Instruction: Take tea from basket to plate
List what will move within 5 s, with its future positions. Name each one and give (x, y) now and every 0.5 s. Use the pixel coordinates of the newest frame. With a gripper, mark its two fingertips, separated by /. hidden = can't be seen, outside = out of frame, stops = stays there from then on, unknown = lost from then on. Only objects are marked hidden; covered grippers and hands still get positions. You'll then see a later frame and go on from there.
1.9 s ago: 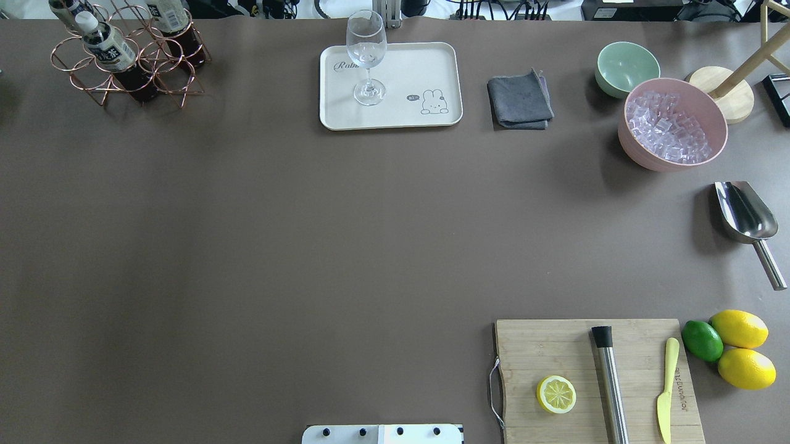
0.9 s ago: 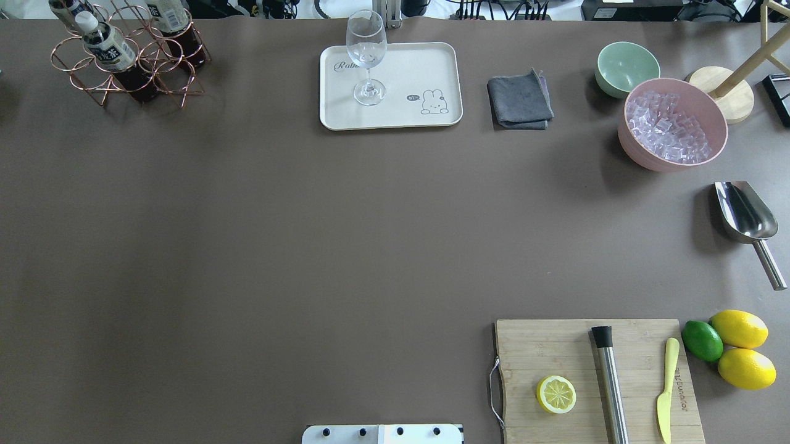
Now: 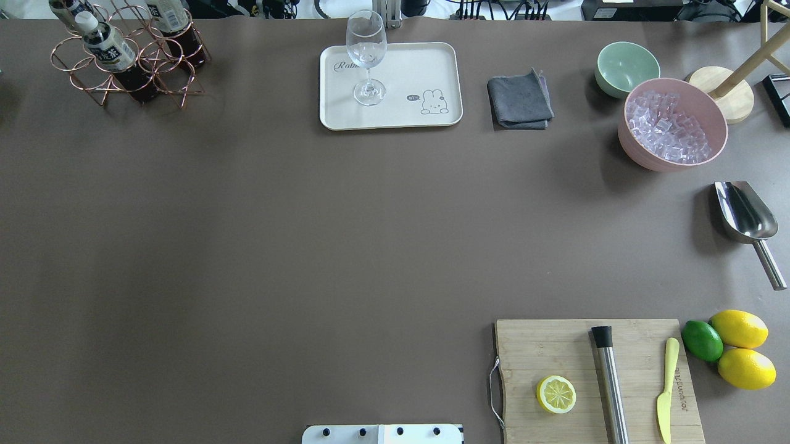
robot's left gripper: outside outside outside outside outside/(5, 5) outside outside outside outside outside outside

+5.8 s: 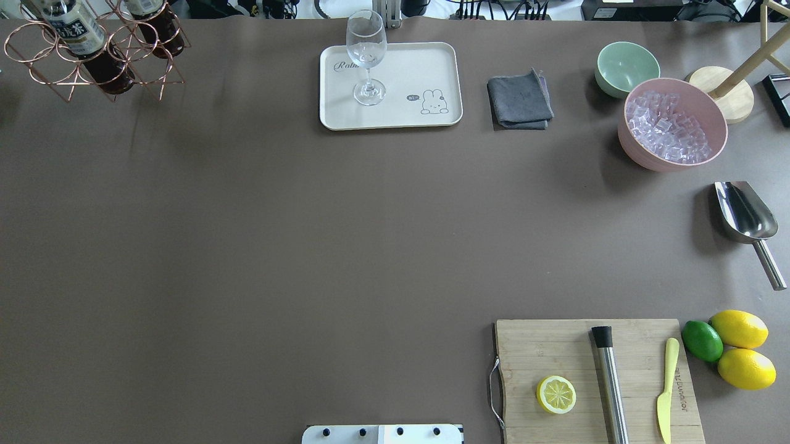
copper wire basket: (93, 41) (83, 99) (90, 138) (163, 167) (236, 195) (321, 190) (357, 228) (368, 220) (372, 234) (374, 241) (375, 241)
white-capped tea bottle: (152, 14) (141, 63) (147, 99) (219, 128) (291, 157) (369, 152) (407, 187) (413, 181) (420, 199) stops
white-capped tea bottle: (88, 43) (77, 102) (81, 143) (157, 174) (232, 204) (321, 207) (358, 243) (368, 238) (373, 253) (375, 260) (376, 259)
white-capped tea bottle: (53, 10) (39, 61) (38, 99) (111, 128) (183, 157) (265, 160) (303, 199) (310, 195) (318, 207) (321, 214) (320, 214)
robot's left gripper: outside outside (4, 33)/(3, 49) (114, 80)/(113, 95) (227, 103)/(227, 118) (311, 129)/(313, 144) (339, 146)/(341, 160) (347, 158)/(349, 172) (354, 166)/(356, 181) stops
robot's right gripper: outside outside outside outside outside (779, 151)/outside (696, 123)/(747, 126) (646, 145)/(694, 153) (557, 136)/(606, 158) (472, 146)/(522, 173) (412, 156)/(460, 181)

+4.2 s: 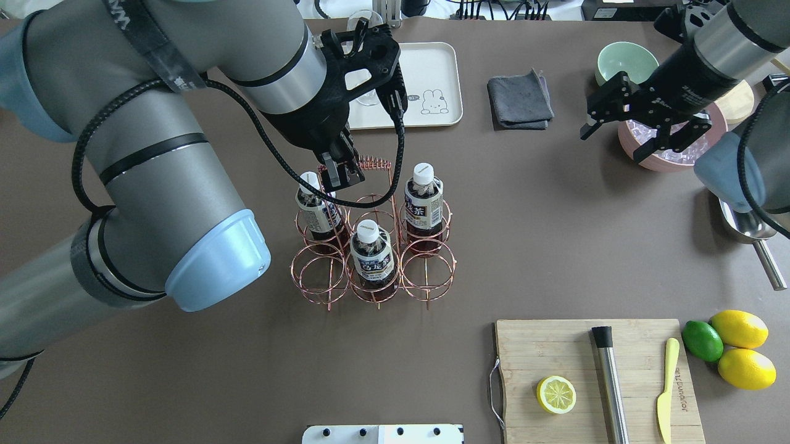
copper wire basket: (373, 242) (374, 241) (376, 241) (377, 241) (377, 241) (377, 241) (374, 242) (376, 240) (375, 231) (369, 215) (340, 209)
white-capped tea bottle: (423, 207) (423, 205) (422, 204) (422, 202) (422, 202) (420, 201) (438, 174) (449, 154) (478, 69) (481, 47) (454, 45)
white-capped tea bottle: (374, 260) (375, 260) (377, 259) (378, 259) (378, 259) (378, 259) (374, 260) (377, 259) (378, 249) (368, 234) (339, 222)
white-capped tea bottle: (321, 213) (320, 214) (320, 214) (320, 215) (320, 215) (320, 215) (321, 213) (320, 214) (317, 211) (319, 191) (278, 185)
robot's left gripper: (354, 166)/(357, 180) (353, 166)/(355, 180) (352, 167)/(355, 181) (351, 167)/(353, 182) (350, 168)/(352, 182) (350, 168)/(352, 182) (351, 167)/(353, 182) (351, 167)/(353, 181) (341, 155)/(344, 170) (317, 146)/(319, 161) (267, 99)/(270, 115)
robot's right gripper: (532, 135)/(581, 159) (445, 149)/(495, 176) (403, 154)/(451, 179) (397, 156)/(439, 178) (405, 167)/(426, 178) (408, 162)/(428, 173) (436, 125)/(457, 139) (465, 64)/(486, 82) (483, 7)/(502, 23) outside/(485, 5) (446, 8)/(462, 19)

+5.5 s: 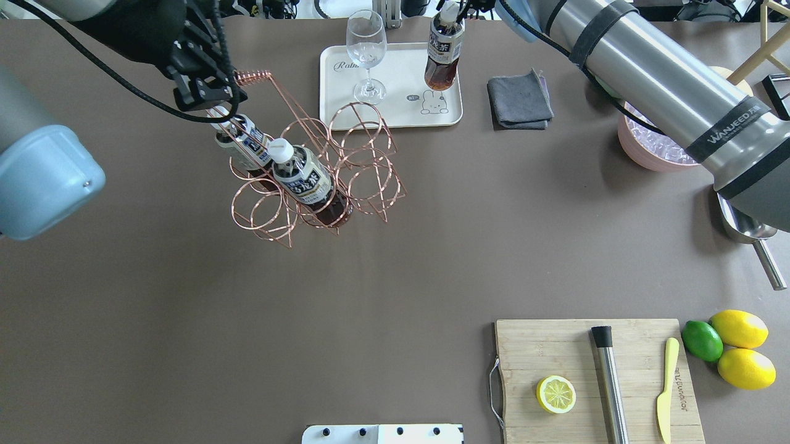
copper wire basket: (315, 166) (199, 107) (126, 61) (120, 36) (114, 25) (109, 28) (110, 33) (108, 45) (108, 56) (114, 62) (119, 69)
white-capped tea bottle: (444, 47) (436, 54) (432, 58) stops
white-capped tea bottle: (310, 184) (192, 116) (118, 65) (114, 40) (110, 29) (104, 33) (103, 38) (101, 49) (100, 59) (104, 65) (109, 71)
white-capped tea bottle: (248, 147) (138, 79) (72, 30) (73, 11) (73, 2) (69, 4) (69, 7) (67, 16) (66, 23) (71, 29) (75, 34)
robot's left gripper: (146, 45)/(149, 60) outside outside outside outside outside outside outside outside outside outside
robot's right gripper: (429, 17)/(446, 26) (426, 22)/(442, 31) (425, 24)/(442, 34) (420, 20)/(449, 35) (436, 13)/(475, 35) (509, 59)/(556, 75) (666, 144)/(716, 140) outside outside outside outside

